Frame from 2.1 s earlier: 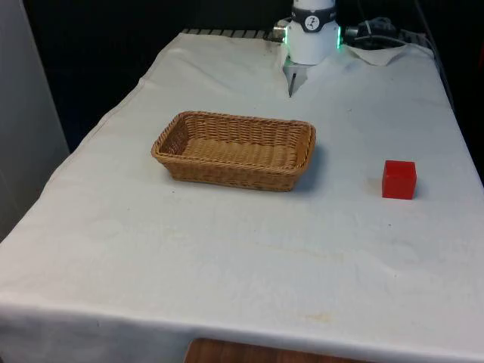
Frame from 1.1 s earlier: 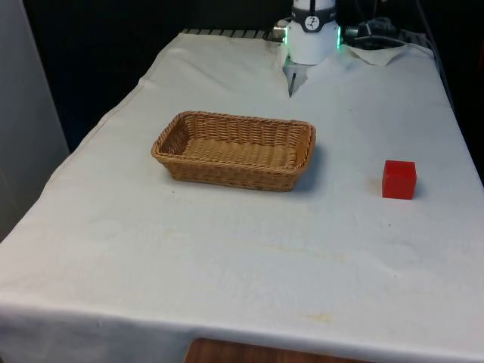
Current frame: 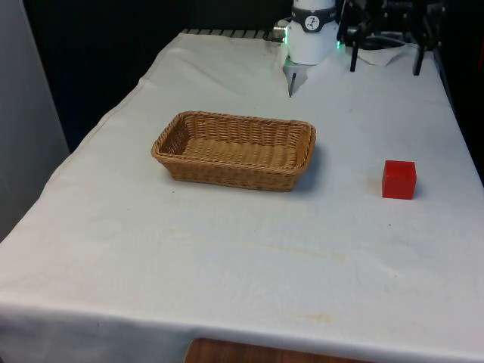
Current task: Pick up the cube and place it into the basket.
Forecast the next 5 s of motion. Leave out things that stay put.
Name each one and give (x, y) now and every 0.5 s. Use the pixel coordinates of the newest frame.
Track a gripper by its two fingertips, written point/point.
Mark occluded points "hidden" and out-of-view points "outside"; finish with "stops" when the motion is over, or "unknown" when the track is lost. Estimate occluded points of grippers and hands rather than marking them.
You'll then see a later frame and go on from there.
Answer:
red cube: (399, 179) (399, 179) (399, 179) (399, 179) (399, 179) (399, 179) (401, 177) (405, 175) (407, 156) (405, 131) (395, 110)
black robot gripper: (352, 70)/(416, 74) (357, 92)/(420, 95) (374, 120)/(435, 120) (378, 146)/(437, 145) (377, 168)/(434, 166) (376, 177)/(431, 176) (380, 177)/(429, 176) (387, 176)/(424, 175) (389, 159)/(426, 158) (387, 133)/(425, 132) (376, 112)/(415, 111)

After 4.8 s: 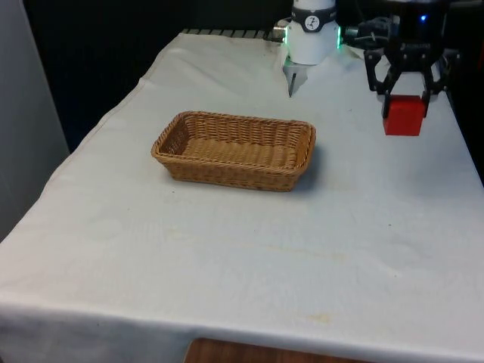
red cube: (404, 115) (381, 103) (356, 96) (329, 94) (301, 91) (272, 93) (245, 99) (239, 108) (232, 118) (233, 127) (235, 137)
black robot gripper: (385, 117)/(424, 116) (362, 104)/(400, 104) (337, 96)/(374, 98) (310, 93)/(346, 95) (284, 90)/(318, 93) (255, 92)/(288, 96) (229, 99)/(261, 102) (223, 108)/(254, 111) (216, 117)/(248, 119) (217, 127)/(248, 128) (220, 137)/(250, 138)

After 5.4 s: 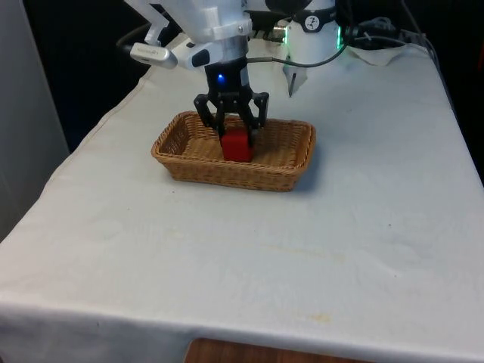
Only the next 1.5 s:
black robot gripper: (222, 144)/(251, 145) (214, 141)/(260, 141) (212, 125)/(259, 123) (209, 102)/(259, 100)

